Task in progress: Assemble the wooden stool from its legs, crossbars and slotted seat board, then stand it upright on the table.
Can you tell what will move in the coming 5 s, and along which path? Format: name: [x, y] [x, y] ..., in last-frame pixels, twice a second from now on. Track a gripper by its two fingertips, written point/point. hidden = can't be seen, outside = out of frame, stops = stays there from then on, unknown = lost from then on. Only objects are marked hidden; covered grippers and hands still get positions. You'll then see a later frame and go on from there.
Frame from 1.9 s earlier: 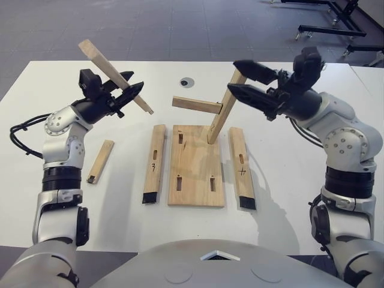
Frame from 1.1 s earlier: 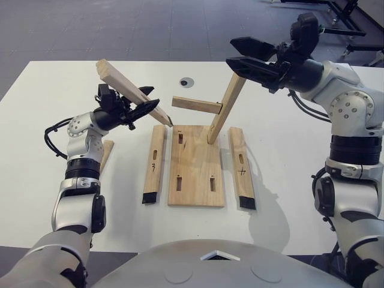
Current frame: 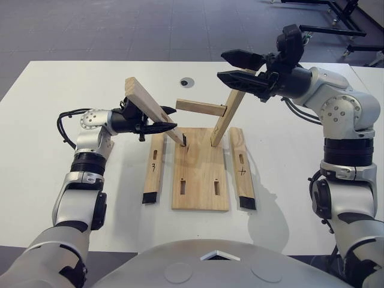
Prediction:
slotted wooden seat board: [200, 168] [201, 167] [203, 172] [203, 173] [205, 172] [206, 172] [202, 170] [195, 169] [193, 171] stops
wooden leg marked 2: [232, 105] [227, 103] [231, 106] [233, 108] [234, 108] [234, 108] [234, 107] [232, 109] [231, 110] stops
left gripper: [176, 110]/[178, 125] [177, 109]/[178, 122] [178, 113]/[179, 127] [179, 113]/[179, 126] [179, 112]/[181, 125] [178, 110]/[181, 122] [174, 106]/[178, 118] [170, 103]/[174, 114] [172, 105]/[175, 117] [174, 107]/[176, 120] [175, 109]/[176, 122]
right gripper: [221, 55]/[217, 75] [219, 61]/[214, 80] [227, 44]/[222, 64] [226, 56]/[220, 81] [227, 60]/[220, 85] [227, 60]/[221, 86] [227, 61]/[220, 88] [227, 63]/[220, 91] [224, 66]/[218, 93] [223, 68]/[218, 96] [222, 70]/[218, 99]

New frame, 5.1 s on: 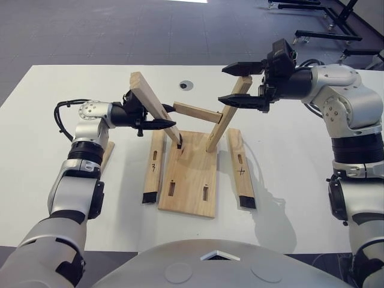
slotted wooden seat board: [191, 173] [197, 175] [202, 178] [207, 180] [205, 182] [205, 184] [205, 183] [205, 183] [207, 183] stops
wooden leg marked 1: [155, 108] [149, 106] [143, 103] [138, 102] [134, 102] [130, 100] [137, 110] [140, 115] [149, 119] [153, 118] [158, 116]
short wooden crossbar: [197, 112] [199, 114] [201, 116] [202, 118] [197, 121] [196, 122] [198, 122] stops
left gripper: [176, 109]/[176, 123] [172, 105]/[174, 120] [169, 101]/[171, 116] [165, 99]/[168, 114] [159, 103]/[161, 116] [160, 103]/[161, 118] [166, 112]/[168, 128] [166, 116]/[169, 131] [173, 119]/[175, 134] [175, 118]/[177, 132] [179, 116]/[181, 131]
right gripper: [221, 70]/[218, 99] [224, 68]/[218, 96] [226, 65]/[219, 93] [226, 63]/[218, 92] [222, 60]/[213, 89] [235, 40]/[222, 70] [242, 41]/[232, 66] [220, 59]/[214, 84] [216, 64]/[212, 89] stops

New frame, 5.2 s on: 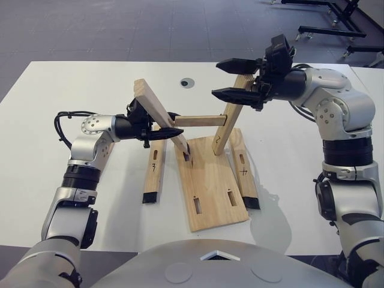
slotted wooden seat board: [209, 182] [211, 182] [212, 182] [212, 182] [212, 182] [218, 182] [222, 183] [220, 186] [217, 189] [214, 191] [211, 195]
wooden leg marked 1: [161, 116] [163, 116] [167, 114] [170, 114] [172, 116] [178, 119] [182, 121] [180, 122] [177, 123] [173, 123] [171, 125]
wooden leg marked 2: [233, 112] [233, 112] [235, 111] [235, 111] [236, 112] [239, 112] [241, 113] [241, 115] [240, 117] [239, 119] [237, 122]
short wooden crossbar: [200, 121] [201, 122] [202, 121] [203, 121] [204, 121] [208, 123] [212, 124] [211, 125] [208, 127] [206, 129] [204, 131]
wooden leg marked 4: [244, 169] [245, 169] [245, 169] [245, 169] [245, 169] [249, 168] [250, 168] stops
left gripper: [181, 116]/[184, 131] [183, 118]/[185, 131] [186, 116]/[188, 130] [188, 116]/[191, 130] [189, 118]/[192, 131] [193, 120]/[198, 134] [196, 122]/[202, 136] [194, 123]/[200, 138] [191, 124]/[196, 139] [187, 125]/[192, 140] [184, 127]/[189, 142]
right gripper: [216, 65]/[212, 92] [216, 65]/[212, 92] [218, 65]/[213, 91] [220, 65]/[215, 92] [220, 66]/[215, 93] [223, 65]/[218, 91] [227, 67]/[222, 94] [226, 87]/[224, 115] [225, 111]/[225, 141] [223, 136]/[225, 166] [217, 162]/[220, 193]

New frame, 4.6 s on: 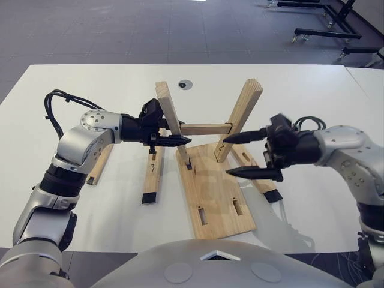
slotted wooden seat board: [213, 192] [211, 195] [208, 199] [204, 203] [203, 203] [202, 202] [199, 200] [200, 182] [201, 177] [196, 174] [195, 174]
wooden leg marked 1: [173, 124] [170, 125] [168, 128] [168, 131] [167, 133] [169, 136] [167, 133] [161, 122] [160, 122] [158, 115] [158, 113]
wooden leg marked 2: [239, 119] [237, 122] [236, 126] [240, 134] [239, 134] [239, 135] [237, 133] [226, 115] [221, 108] stops
short wooden crossbar: [206, 129] [203, 132] [201, 135] [203, 142] [202, 142] [202, 145] [200, 140] [193, 127] [190, 123] [189, 120] [189, 119]
left gripper: [187, 125]/[191, 140] [184, 127]/[188, 142] [182, 130]/[186, 146] [183, 136]/[187, 151] [182, 137]/[186, 153] [184, 140]/[187, 157] [180, 155]/[186, 174] [169, 127]/[179, 155] [165, 118]/[175, 145] [146, 88]/[162, 114] [115, 58]/[140, 82]
right gripper: [223, 140]/[226, 172] [216, 168]/[219, 198] [209, 186]/[212, 216] [203, 190]/[206, 220] [202, 190]/[205, 221] [201, 189]/[203, 220] [198, 186]/[199, 217] [206, 170]/[204, 199] [220, 173]/[221, 202] [216, 165]/[218, 196] [238, 107]/[231, 133]

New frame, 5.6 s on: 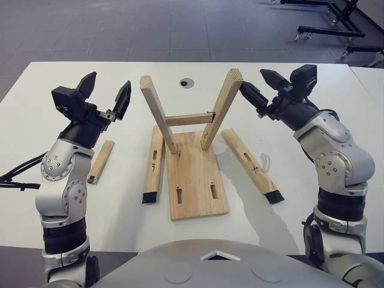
slotted wooden seat board: [195, 174] [193, 176] [188, 182] [193, 196] [197, 210] [194, 208] [182, 199] [181, 199] [179, 195] [193, 175] [200, 167]
wooden leg marked 1: [158, 113] [160, 114] [169, 114] [202, 129] [235, 145] [226, 142] [181, 127] [178, 128] [170, 123] [169, 110] [169, 107]
wooden leg marked 2: [222, 108] [223, 111] [233, 124] [256, 172] [279, 221] [274, 210] [246, 158] [243, 158] [236, 145] [232, 114] [230, 103]
short wooden crossbar: [190, 119] [191, 121] [199, 128] [222, 155] [245, 183] [239, 177] [208, 150] [206, 150] [199, 142] [199, 121] [199, 114]
wooden leg marked 3: [154, 164] [154, 164] [153, 164] [150, 163] [146, 162] stops
left gripper: [96, 72]/[130, 80] [115, 78]/[146, 88] [128, 76]/[158, 89] [135, 80]/[163, 97] [142, 83]/[167, 104] [144, 84]/[169, 105] [142, 83]/[167, 103] [138, 84]/[163, 103] [134, 84]/[159, 102] [133, 81]/[159, 99] outside
right gripper: [260, 70]/[239, 82] [251, 81]/[231, 94] [248, 88]/[228, 102] [253, 130]/[245, 152] [257, 172]/[261, 202] [249, 172]/[250, 202] [243, 108]/[230, 130] [228, 155]/[223, 183] [218, 149]/[207, 175] [226, 114]/[208, 138] [254, 40]/[229, 49]

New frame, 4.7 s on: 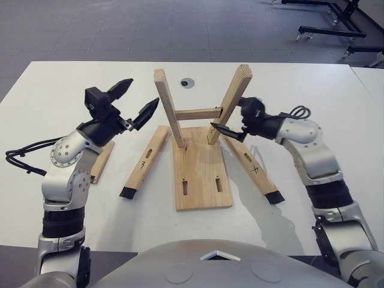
short wooden crossbar: [100, 162] [100, 162] [100, 162] [100, 162] [100, 162] [102, 162] [106, 160] [166, 38] [198, 19] [201, 22] [229, 14]
left gripper: [133, 79]/[159, 98] outside [163, 19]/[191, 29] [120, 5]/[157, 7] [80, 130]/[113, 132] [90, 166]/[111, 170] [98, 165]/[110, 168] [148, 42]/[160, 58] [175, 25]/[186, 43] [174, 31]/[185, 49] [136, 20]/[156, 35]
right gripper: [230, 100]/[211, 123] [270, 0]/[241, 0] [228, 33]/[206, 50] [244, 14]/[223, 34] [292, 33]/[266, 47] [293, 47]/[268, 59] [279, 54]/[256, 67] [237, 11]/[217, 14] [216, 0]/[199, 0] [211, 0]/[195, 0] [209, 0]/[193, 0]

